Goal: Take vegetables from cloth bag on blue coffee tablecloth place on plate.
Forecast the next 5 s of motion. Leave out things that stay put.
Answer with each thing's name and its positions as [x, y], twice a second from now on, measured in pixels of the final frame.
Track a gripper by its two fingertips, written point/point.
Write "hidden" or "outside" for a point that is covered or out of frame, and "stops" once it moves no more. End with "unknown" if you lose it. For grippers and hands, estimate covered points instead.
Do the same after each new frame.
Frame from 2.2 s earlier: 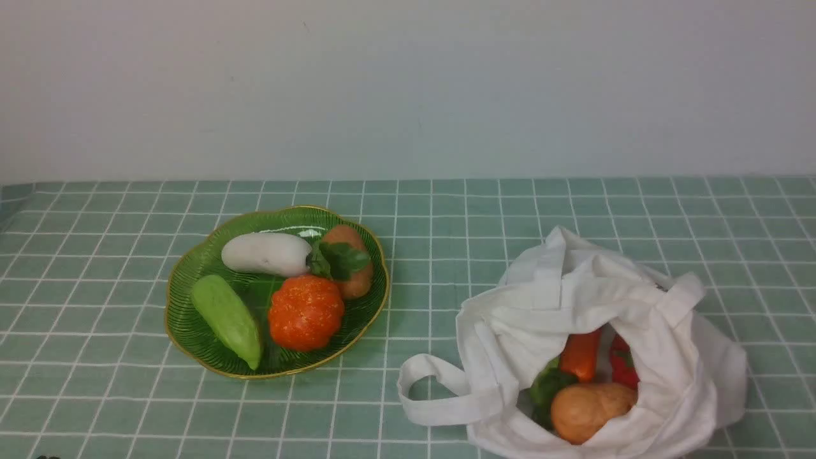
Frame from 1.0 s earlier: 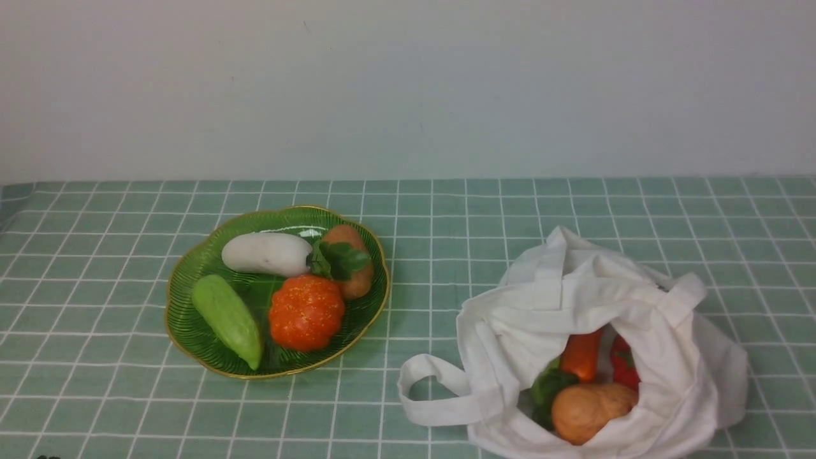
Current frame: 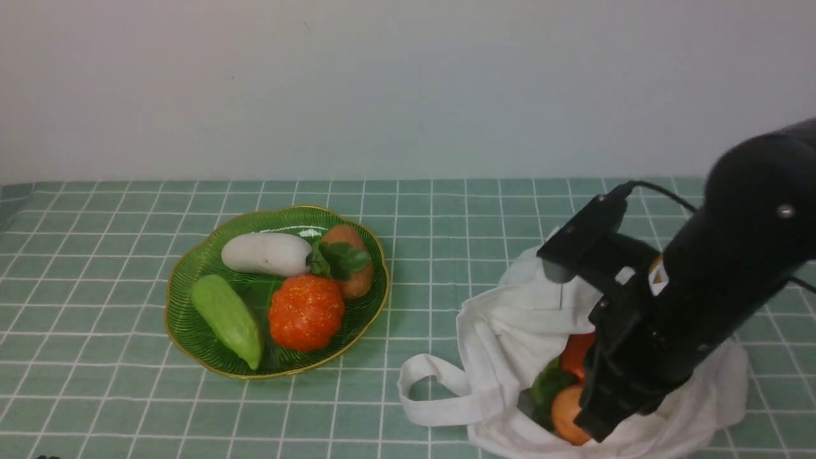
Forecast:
brown potato: [593, 411] [593, 411] [579, 389] [571, 354] [590, 267] [609, 180] [613, 289] [591, 331] [586, 331] [587, 333] [599, 300]
white cloth bag: [597, 352] [597, 352] [584, 354] [575, 348] [584, 309] [593, 270] [576, 319] [566, 340] stops
long orange-red vegetable: [583, 349] [583, 349] hidden hidden hidden hidden [543, 306] stops
dark green vegetable: [549, 390] [549, 390] [535, 375] [523, 363] hidden hidden [514, 282] [508, 283] [506, 284] stops
robot's right gripper: [592, 402]/[594, 399] [570, 418]/[586, 367] [579, 439]/[591, 390] [559, 383]/[578, 334] [611, 306]/[646, 269] [591, 197]/[641, 163] [571, 302]/[618, 279] [541, 328]/[594, 308] [539, 301]/[597, 286] [543, 315]/[596, 299] [556, 312]/[599, 297]

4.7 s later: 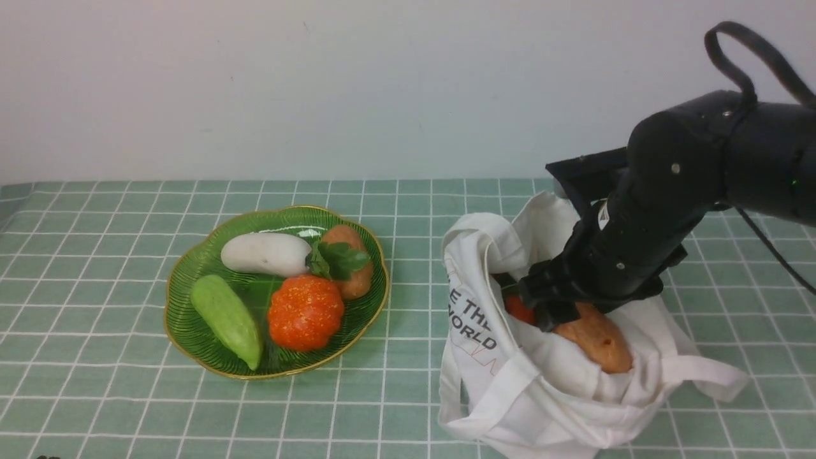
brown potato: [588, 334] [606, 278] [446, 262] [259, 252] [233, 251] [208, 246] stops
robot's right gripper: [547, 320]/[594, 305] [570, 265]/[616, 249] [402, 163]/[447, 146] [229, 227]/[268, 210] [213, 257]/[265, 240] [340, 87]/[367, 71] outside outside outside outside outside

